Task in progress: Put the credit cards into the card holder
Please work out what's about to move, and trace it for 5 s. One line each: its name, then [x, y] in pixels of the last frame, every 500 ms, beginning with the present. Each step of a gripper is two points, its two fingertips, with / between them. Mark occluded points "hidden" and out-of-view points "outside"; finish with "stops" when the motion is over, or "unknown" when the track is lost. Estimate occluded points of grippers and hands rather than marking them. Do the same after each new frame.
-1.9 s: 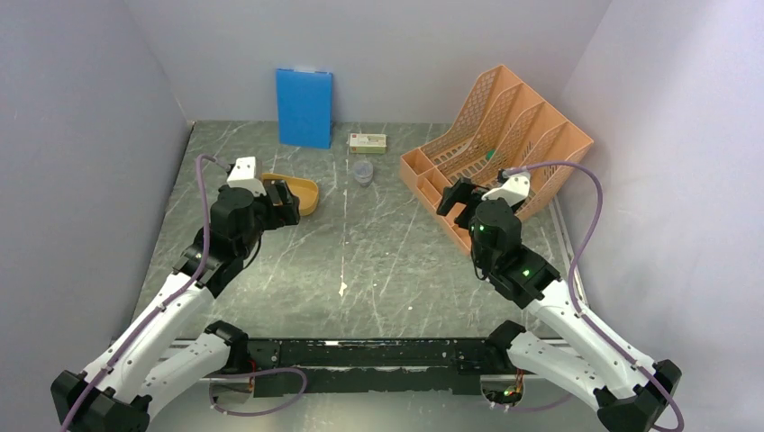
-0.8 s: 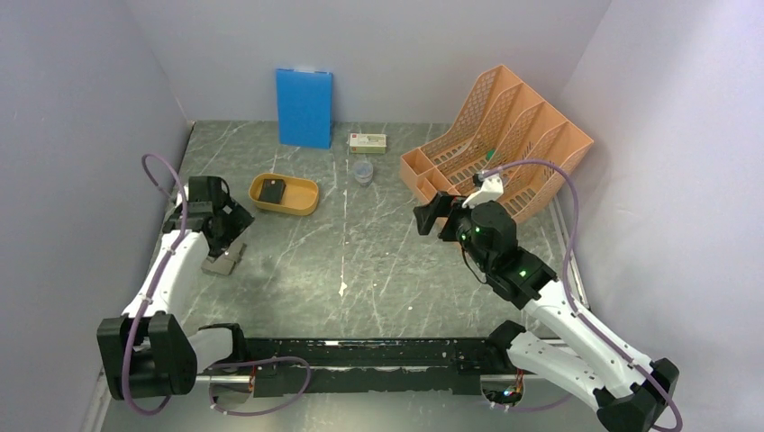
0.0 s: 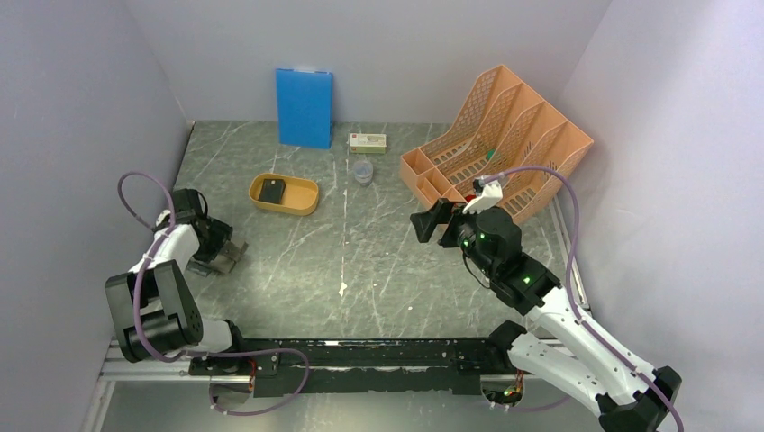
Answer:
grey card holder wallet: [224, 258] [252, 261] [267, 263] [276, 263] [284, 263] [301, 259] [304, 258] [304, 258] [302, 258] [316, 266] [334, 273]
robot's left gripper: [212, 269]/[227, 241] [236, 270]/[253, 250] [248, 275]/[273, 251] [251, 253]/[256, 249] [264, 265]/[264, 265] [286, 269]/[288, 268] [279, 270]/[281, 269] [280, 272]/[283, 270] [283, 273]/[285, 271] [293, 277]/[295, 276] [316, 288]/[318, 287]
robot's right gripper: [414, 214]/[445, 215] [415, 215]/[447, 216] [416, 218]/[448, 219] [409, 224]/[440, 224] [401, 230]/[430, 228] [382, 244]/[407, 242] [330, 246]/[352, 246] [319, 253]/[332, 254] [314, 263]/[320, 264] [333, 274]/[333, 274] [369, 288]/[369, 288]

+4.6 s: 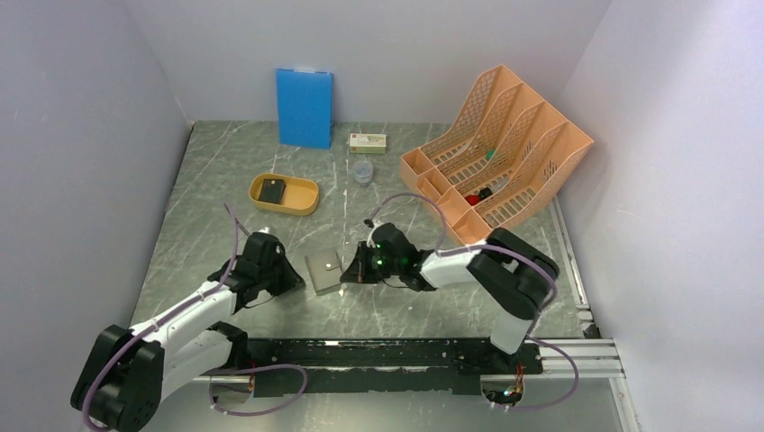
grey card holder wallet: [325, 271] [338, 274] [351, 277] [353, 278] [353, 278] [353, 277] [353, 275] hidden hidden hidden hidden
robot's left gripper: [302, 282]/[303, 281] [312, 282]/[322, 279] [295, 266]/[323, 260] [312, 270]/[336, 267] [326, 277]/[342, 274] [337, 275]/[343, 273] [343, 274]/[345, 273] [345, 273]/[346, 273] [347, 269]/[348, 269] [354, 269]/[354, 269] [357, 267]/[357, 267]
robot's right gripper: [342, 278]/[342, 278] [370, 288]/[370, 288] [368, 281]/[383, 280] [372, 262]/[395, 256] [350, 275]/[367, 268] [347, 273]/[363, 267] [350, 279]/[363, 273] [356, 274]/[367, 269] [361, 272]/[366, 269] [365, 270]/[366, 270] [372, 266]/[372, 266]

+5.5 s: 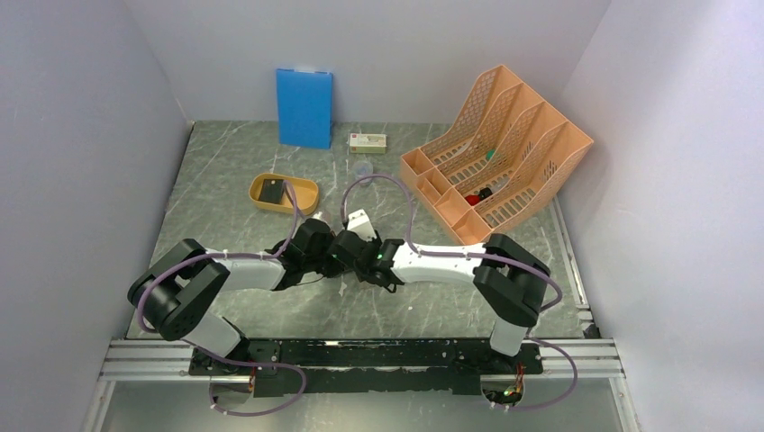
robot's left gripper: [357, 266]/[358, 266] [358, 266]/[358, 266] [358, 266]/[358, 266] [358, 266]/[358, 266] [347, 263]/[367, 257] [352, 260]/[375, 255] [355, 264]/[376, 260] [360, 262]/[370, 260] [358, 262]/[358, 262] [349, 273]/[349, 273] [346, 277]/[346, 276]
robot's right gripper: [366, 266]/[378, 260] [370, 263]/[377, 260] [374, 260]/[375, 260] [388, 255]/[388, 255] [390, 251]/[390, 251] [384, 254]/[384, 254] [381, 252]/[381, 252] [382, 254]/[382, 254] [389, 252]/[389, 252] [413, 272]/[417, 272] [393, 255]/[406, 256]

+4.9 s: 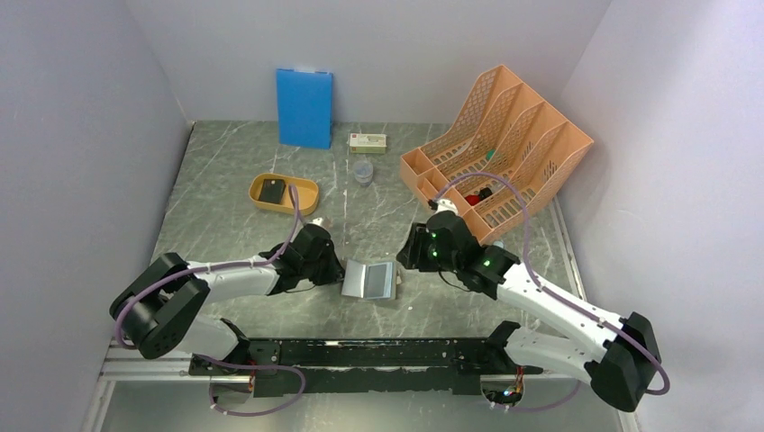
robot's left gripper: [346, 276]/[347, 276] [346, 277]/[347, 277] [346, 277]/[347, 277] [347, 276]/[348, 276] [347, 275]/[348, 275] [319, 275]/[343, 269] [337, 253]/[364, 253] [355, 262]/[379, 264] [357, 269]/[377, 272] [359, 272]/[375, 274] [364, 266]/[364, 266]
robot's right gripper: [399, 256]/[411, 257] [379, 265]/[396, 265] [398, 278]/[410, 280] [396, 284]/[404, 285] [396, 284]/[396, 284] [392, 278]/[392, 278] [386, 271]/[386, 271] stops

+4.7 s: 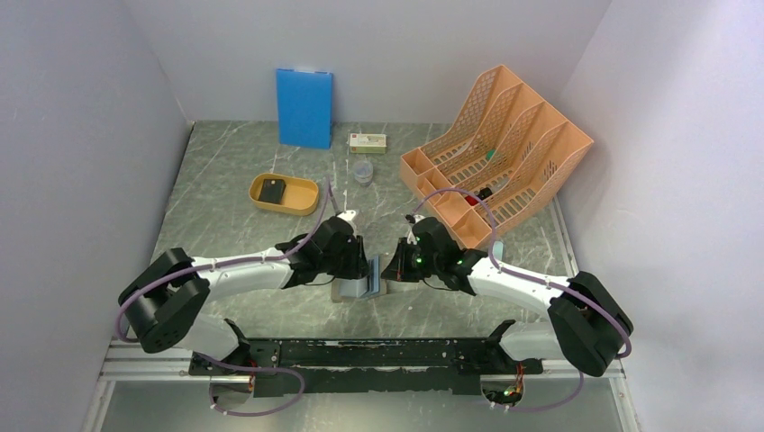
robot's left gripper: [363, 270]/[370, 271] [353, 264]/[354, 264] [319, 270]/[336, 270] [349, 259]/[375, 265] [360, 268]/[385, 277] [357, 263]/[384, 271] [355, 268]/[381, 275] [356, 270]/[379, 278] [360, 268]/[372, 272] [350, 271]/[355, 272] [347, 271]/[352, 273]

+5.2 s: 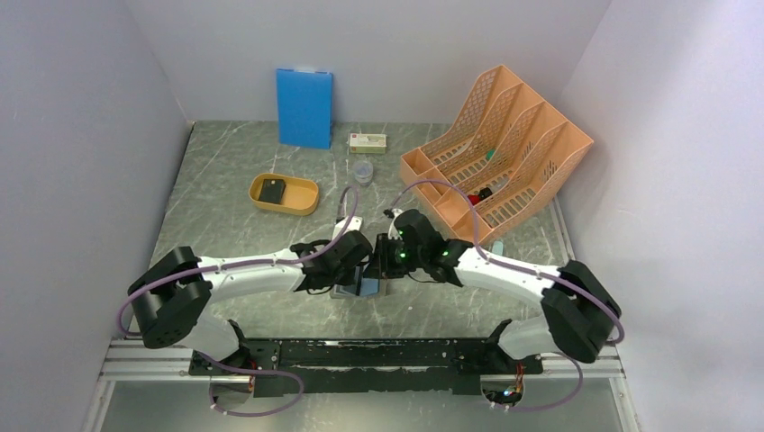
robot's left gripper: [346, 272]/[351, 273] [335, 264]/[351, 267] [333, 267]/[339, 267] [334, 271]/[334, 271] [330, 273]/[332, 273] [339, 260]/[343, 260] [365, 272]/[380, 275] [372, 275]/[387, 280] [376, 272]/[381, 273] stops
robot's right gripper: [364, 274]/[369, 274] [369, 283]/[374, 283] [369, 279]/[372, 279] [364, 278]/[366, 278] [361, 276]/[363, 276] [370, 265]/[380, 264] [390, 278]/[402, 279] [394, 280]/[400, 281] [395, 280]/[403, 281] [397, 278]/[403, 279] [395, 286]/[400, 286]

